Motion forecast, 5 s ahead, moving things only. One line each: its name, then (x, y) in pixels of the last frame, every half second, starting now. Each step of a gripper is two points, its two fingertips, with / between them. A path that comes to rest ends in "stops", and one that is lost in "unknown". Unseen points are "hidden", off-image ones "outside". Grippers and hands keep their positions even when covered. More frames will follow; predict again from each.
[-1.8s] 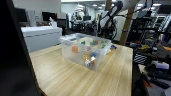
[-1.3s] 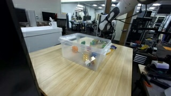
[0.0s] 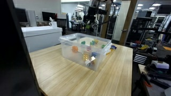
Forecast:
light green block: (88, 27) (89, 56) (86, 60) stops
yellow brick: (85, 57) (85, 57) (83, 56) stops
gripper: (89, 27)/(85, 27) (93, 27)/(89, 27) (101, 27)/(96, 28) (104, 32)/(98, 33) (101, 38)/(95, 39) (98, 42)/(93, 43) (92, 27)/(91, 27) (101, 31)/(98, 32) (104, 37)/(98, 39) (102, 38)/(96, 40) (99, 40)/(94, 41)

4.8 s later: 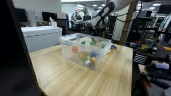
large curved yellow block: (95, 41) (96, 41) (92, 35) (87, 28) (86, 35) (90, 53) stops
gripper: (100, 39)/(94, 41) (98, 40)/(94, 41) (98, 39)/(95, 39) (88, 26)/(85, 26) (87, 26)/(85, 25) (96, 27)/(93, 27) (99, 27)/(95, 27) (102, 30)/(98, 32) (100, 37)/(96, 39) (97, 41)/(93, 43) (95, 40)/(91, 43)

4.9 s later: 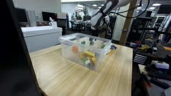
light green block: (92, 43) (92, 43) (92, 43) (92, 43) (91, 36) (89, 28) (91, 31) hidden hidden hidden hidden
gripper: (95, 41)/(91, 44) (94, 41)/(90, 44) (95, 41)/(91, 44) (94, 42)/(92, 44) (93, 39)/(90, 41) (90, 26)/(87, 27) (92, 27)/(90, 28) (96, 28)/(93, 29) (98, 27)/(94, 28) (96, 34)/(91, 36) (97, 38)/(91, 40)

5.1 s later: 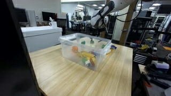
light green brick: (92, 42) (92, 42) (91, 39) (85, 32) (88, 34) (82, 51) (80, 55) (80, 55) (79, 55) stops
gripper: (97, 39)/(92, 41) (95, 41)/(91, 43) (93, 40)/(91, 40) (86, 30)/(84, 31) (89, 33)/(88, 33) (95, 32)/(93, 32) (97, 33)/(93, 34) (92, 38)/(87, 40) (89, 41)/(84, 42) (88, 41)/(83, 43) (88, 44)/(85, 45)

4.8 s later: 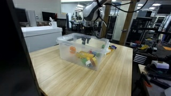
green, white and grey block stack: (84, 43) (85, 43) (85, 43) (85, 43) (85, 43) (83, 35) (81, 29) (78, 39) (72, 54) stops
gripper: (88, 43)/(84, 44) (88, 45)/(88, 45) (91, 44)/(88, 46) (89, 43)/(85, 46) (87, 44)/(83, 46) (87, 44)/(86, 44) (81, 29)/(79, 29) (85, 29)/(82, 28) (97, 30)/(93, 31) (108, 36)/(104, 38) (111, 42)/(107, 45)

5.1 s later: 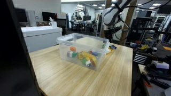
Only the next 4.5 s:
large flat green block: (103, 47) (103, 47) (103, 47) (103, 47) (103, 47) (101, 45) (98, 46) (93, 50) (87, 55) (85, 57)
gripper: (110, 43)/(106, 46) (107, 42)/(104, 45) (110, 43)/(109, 47) (109, 43)/(110, 46) (105, 44)/(106, 48) (105, 47)/(105, 48) (99, 40)/(99, 42) (91, 24)/(90, 24) (92, 27)/(91, 26) (98, 27)/(96, 27)

